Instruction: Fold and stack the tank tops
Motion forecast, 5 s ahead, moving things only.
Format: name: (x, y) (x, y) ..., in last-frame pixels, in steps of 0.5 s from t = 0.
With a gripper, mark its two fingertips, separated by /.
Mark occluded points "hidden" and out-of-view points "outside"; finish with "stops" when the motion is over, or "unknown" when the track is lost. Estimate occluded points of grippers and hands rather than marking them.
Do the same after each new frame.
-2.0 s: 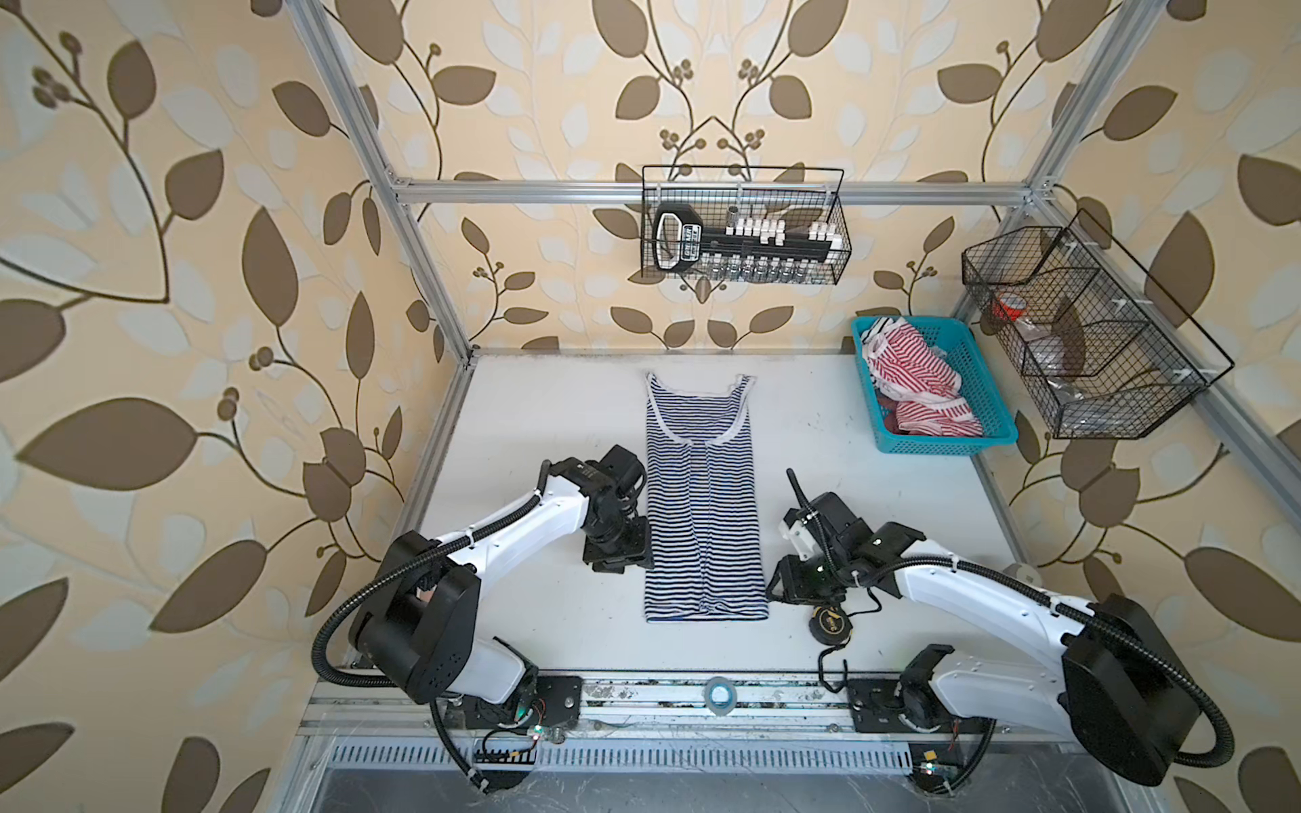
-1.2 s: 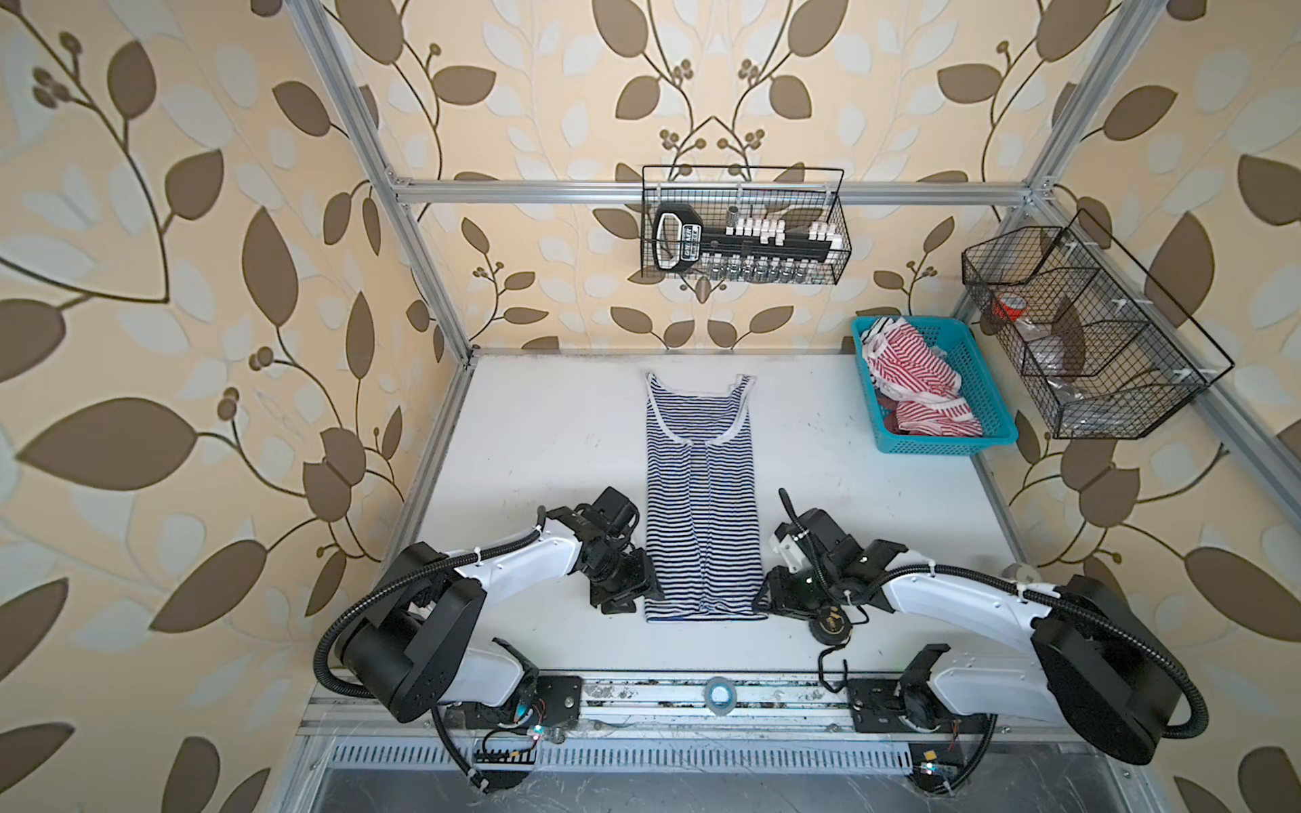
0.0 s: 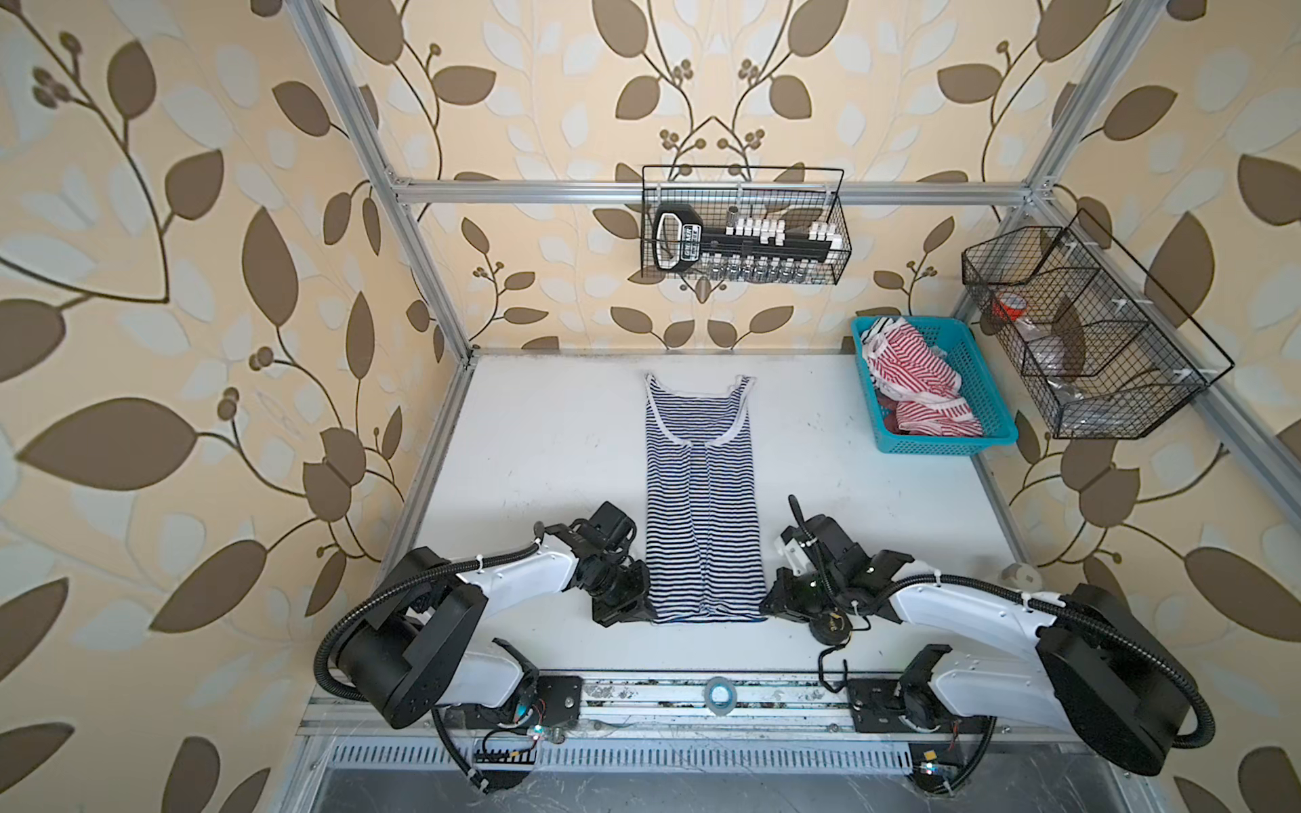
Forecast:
navy striped tank top: (701, 510) (701, 513) (701, 494) (700, 481) (699, 474) (699, 469) stops
robot's left gripper: (653, 617)/(653, 616) (648, 617)/(649, 617) (654, 582)/(654, 582) (645, 534)/(646, 534) (649, 502)/(650, 502) (653, 472)/(654, 471) (654, 460)/(654, 460) (659, 456)/(660, 456) (656, 459)/(661, 455) (651, 457)/(664, 444) (651, 448)/(663, 433)
robot's right gripper: (761, 610)/(762, 610) (763, 611)/(764, 611) (768, 581)/(768, 581) (761, 547)/(761, 548) (752, 511)/(753, 511) (751, 483)/(751, 483) (745, 472)/(746, 472) (748, 472)/(748, 473) (746, 471)/(747, 472) (744, 461)/(753, 469) (748, 449)/(755, 457)

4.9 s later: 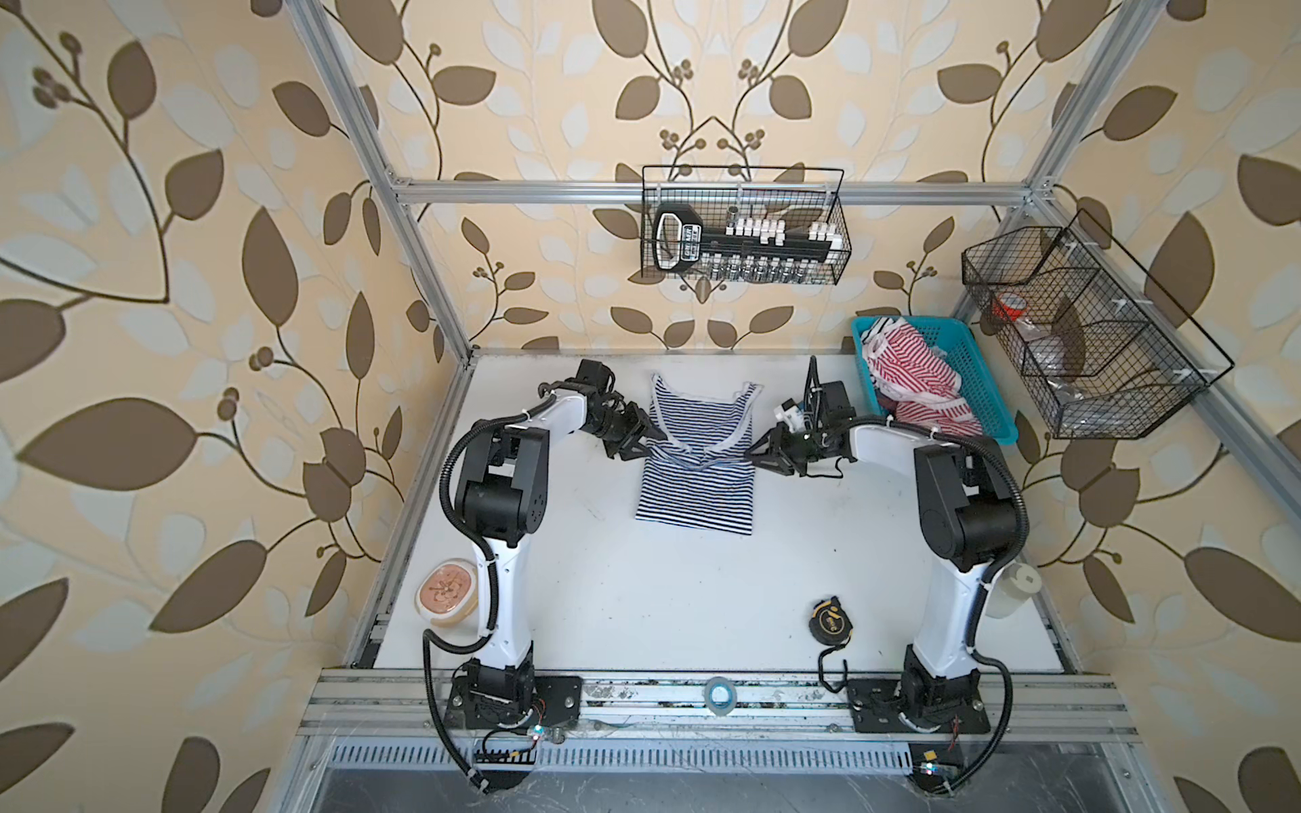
navy striped tank top: (697, 463) (697, 463) (697, 463) (697, 463) (697, 463) (697, 465) (699, 492) (706, 517) (708, 519) (706, 511) (705, 504)
robot's left gripper: (653, 451)/(665, 437) (639, 449)/(651, 434) (622, 489)/(641, 478) (625, 509)/(645, 498) (634, 522)/(653, 510) (647, 526)/(650, 524) (651, 559)/(651, 558) (652, 578)/(652, 578) (651, 554)/(652, 554) (654, 518)/(655, 518) (660, 492)/(661, 491)
robot's right gripper: (745, 454)/(753, 461) (758, 443)/(765, 450) (753, 511)/(766, 516) (746, 529)/(759, 535) (739, 525)/(752, 532) (743, 533)/(745, 534) (757, 555)/(757, 555) (767, 583)/(768, 583) (767, 567)/(768, 567) (768, 528)/(769, 529) (764, 503)/(765, 504)

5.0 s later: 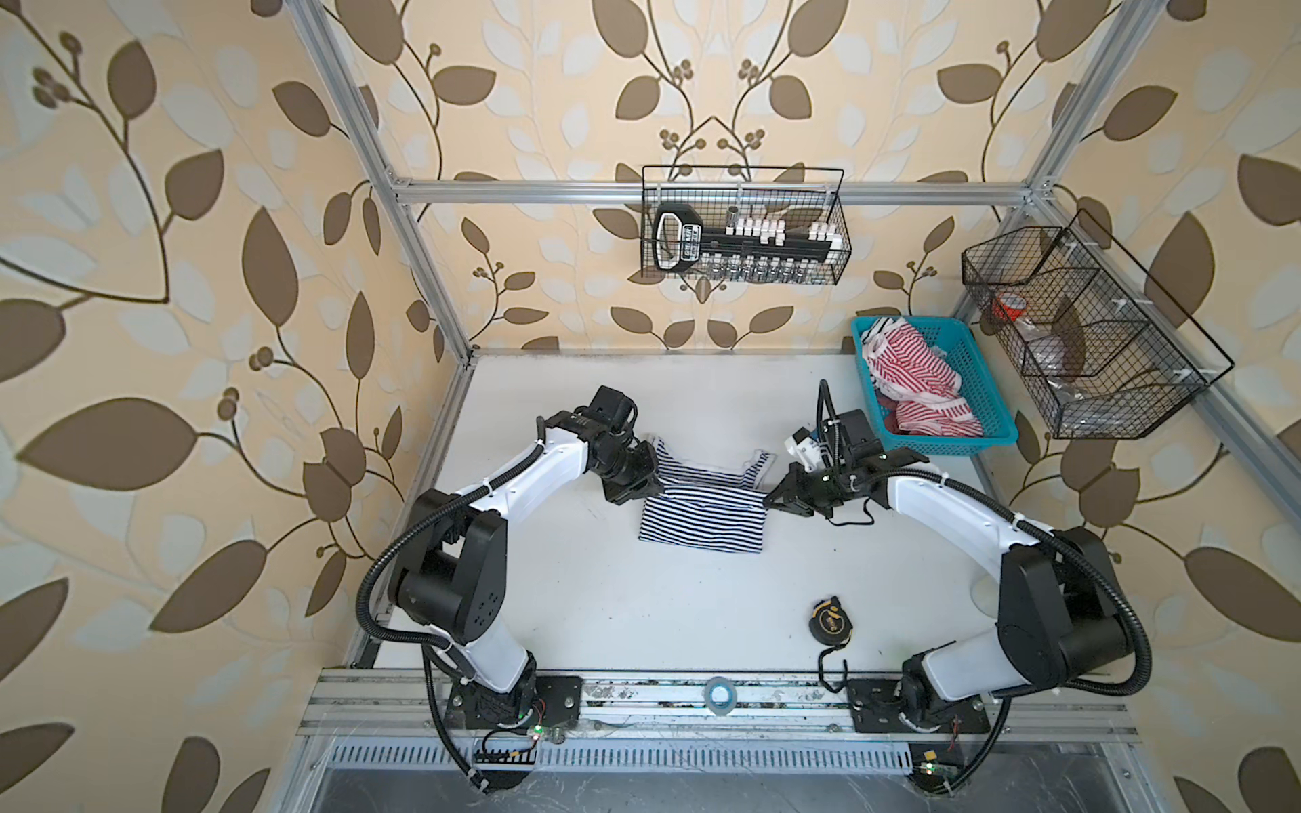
robot's left gripper: (660, 490)/(661, 490) (663, 476)/(663, 476) (665, 472)/(666, 471) (655, 457)/(672, 444) (654, 427)/(657, 425) (684, 466)/(684, 466) (683, 466)/(684, 466) (680, 438)/(681, 438) (629, 448)/(660, 439) (638, 479)/(667, 469) (648, 483)/(675, 472)
robot's right gripper: (764, 503)/(765, 503) (759, 497)/(760, 497) (757, 480)/(758, 481) (759, 465)/(766, 471) (752, 446)/(754, 448) (732, 479)/(732, 479) (744, 477)/(744, 477) (743, 465)/(743, 466) (753, 445)/(762, 451) (776, 472)/(786, 480) (779, 471)/(788, 478)

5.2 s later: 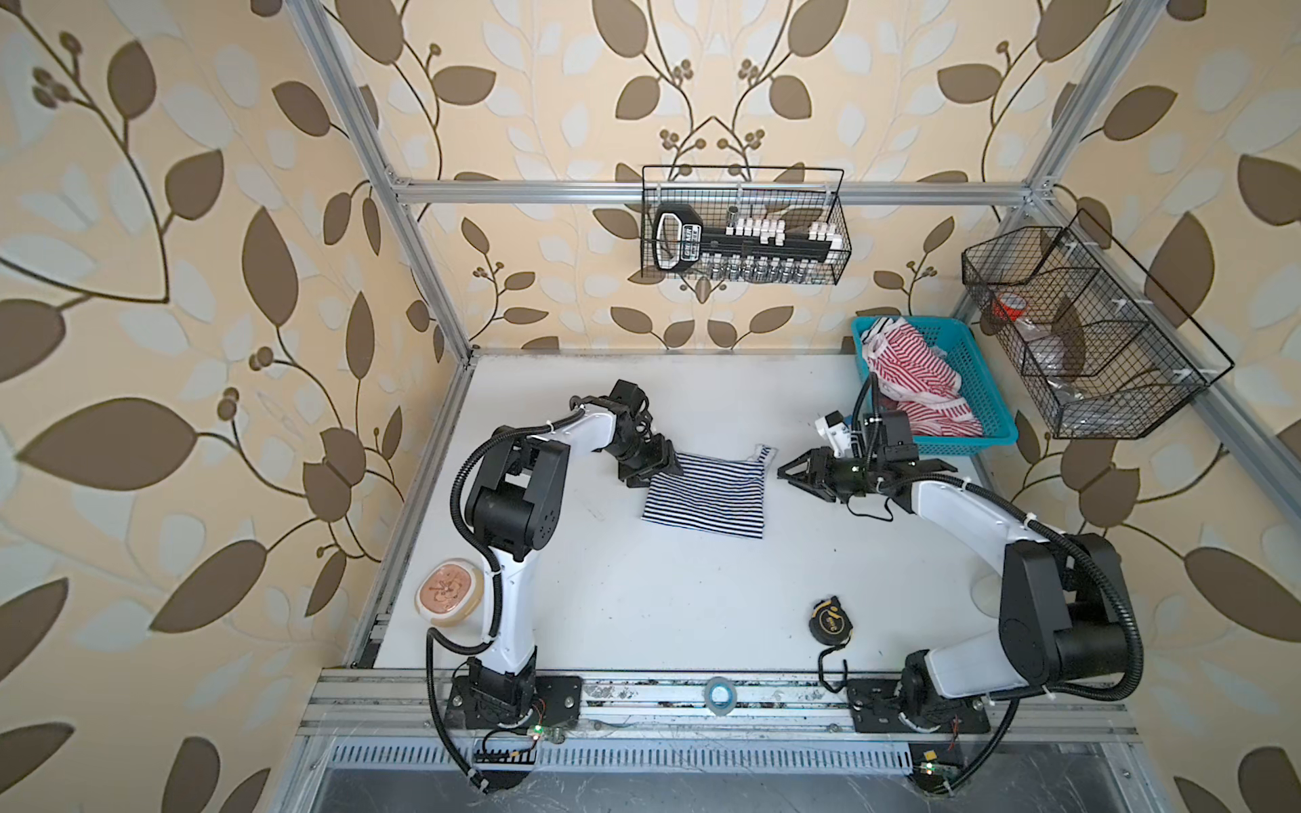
navy striped tank top: (705, 492) (718, 492) (697, 473) (621, 428) (573, 422) (548, 411) (530, 400) stops
robot's left gripper: (659, 485)/(683, 475) (682, 484)/(682, 484) (657, 460)/(657, 459) (582, 422)/(583, 422) (534, 420)/(534, 419) (507, 411)/(508, 410) (488, 401)/(489, 401) (459, 395)/(496, 389) (444, 392)/(485, 381) (481, 367)/(506, 350) (635, 399)/(659, 390)
robot's right gripper: (779, 472)/(788, 480) (781, 476)/(790, 484) (785, 482)/(793, 490) (783, 484)/(791, 492) (782, 487)/(790, 495) (769, 484)/(779, 492) (753, 492)/(763, 500) (748, 494)/(759, 502) (749, 492)/(759, 500) (834, 433)/(845, 441) (900, 400)/(918, 409)

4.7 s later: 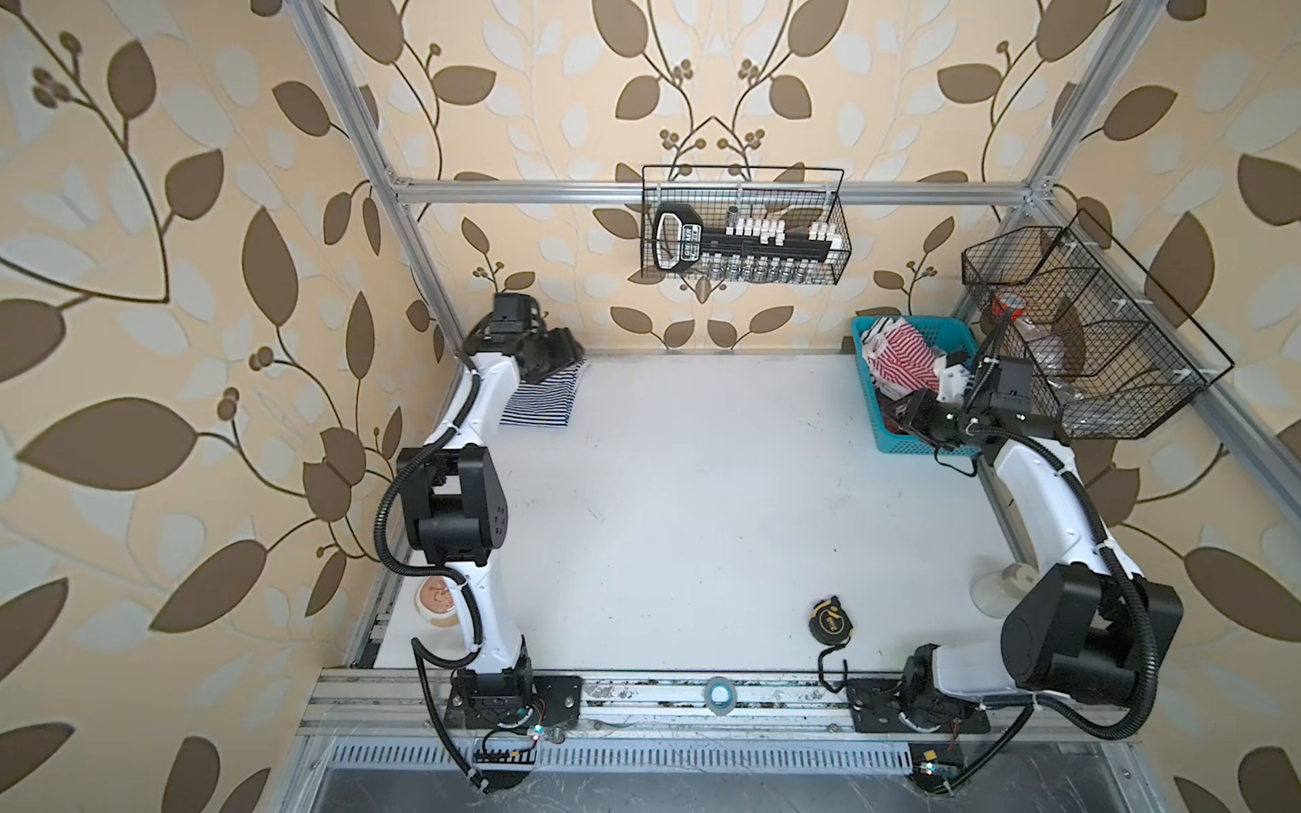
red striped tank top: (917, 380) (917, 380) (917, 379) (918, 376) (919, 373) (884, 360) (835, 387) (783, 442) (732, 498) stops
robot's left gripper: (559, 364)/(583, 351) (639, 403)/(662, 394) (652, 414)/(675, 406) (653, 421)/(675, 412) (654, 420)/(674, 412) (655, 412)/(675, 405) (649, 408)/(669, 401) (626, 409)/(649, 404) (726, 456)/(740, 458) (742, 518)/(755, 524) (726, 500)/(740, 504)
robot's right gripper: (884, 408)/(896, 416) (900, 391)/(918, 401) (913, 374)/(935, 384) (920, 400)/(921, 401) (926, 349)/(926, 349) (915, 309)/(916, 310) (786, 376)/(787, 376) (700, 477)/(720, 470) (793, 499)/(809, 499) (771, 530)/(793, 528) (773, 529)/(773, 529)

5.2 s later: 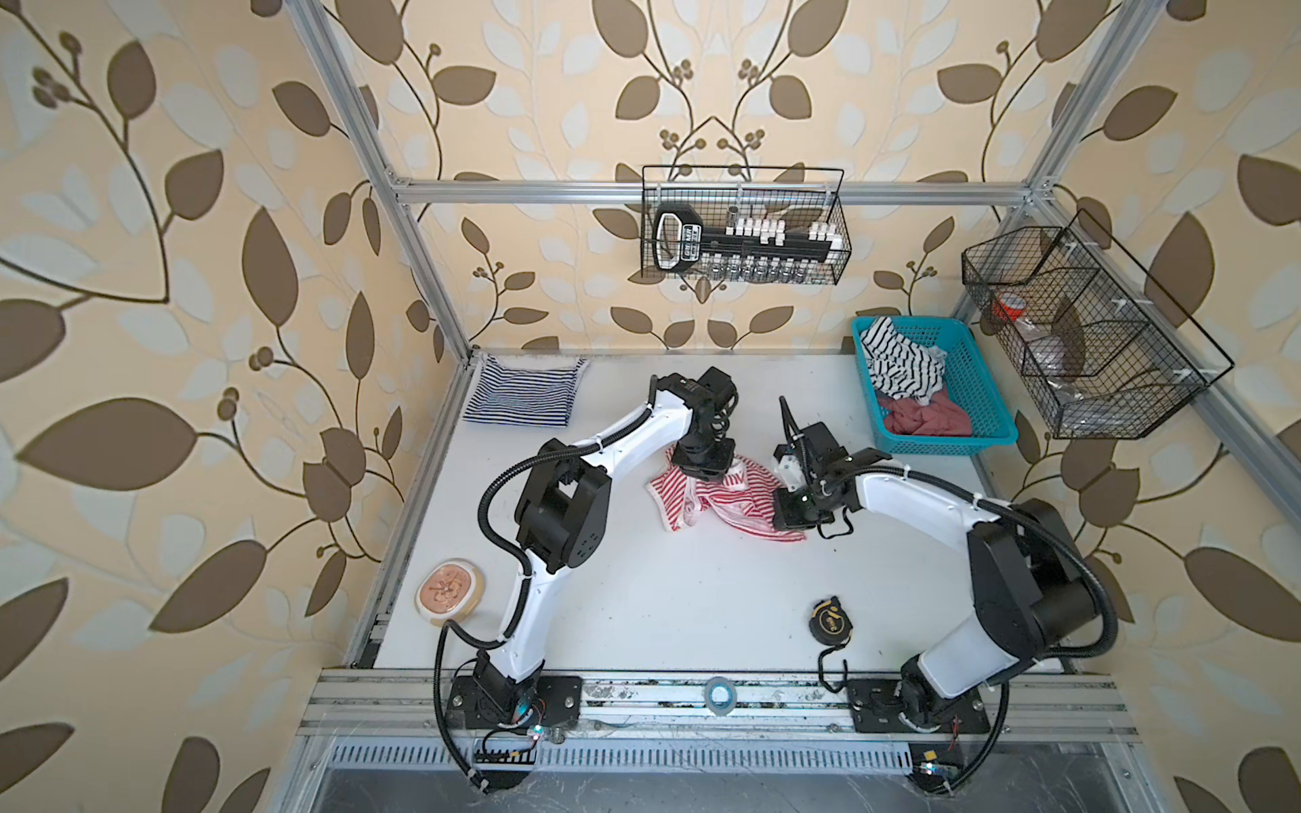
red striped tank top: (728, 498) (727, 495) (726, 492) (726, 484) (727, 476) (725, 471) (714, 476) (702, 482) (697, 493) (702, 510) (705, 520)
robot's left gripper: (711, 479)/(722, 481) (663, 486)/(664, 486) (643, 467)/(656, 464) (659, 509)/(682, 508) (682, 508)/(682, 508) (656, 427)/(657, 426) (631, 409)/(632, 409) (634, 357)/(634, 357) (619, 523)/(636, 516) (666, 517)/(685, 514) (679, 536)/(695, 538)
robot's right gripper: (774, 523)/(775, 523) (802, 488)/(803, 488) (806, 513)/(806, 513) (801, 511)/(801, 511) (801, 511)/(802, 511) (827, 446)/(827, 446) (833, 410)/(834, 410) (823, 378)/(823, 378) (801, 512)/(802, 512) (803, 533)/(804, 533) (802, 539)/(803, 539)

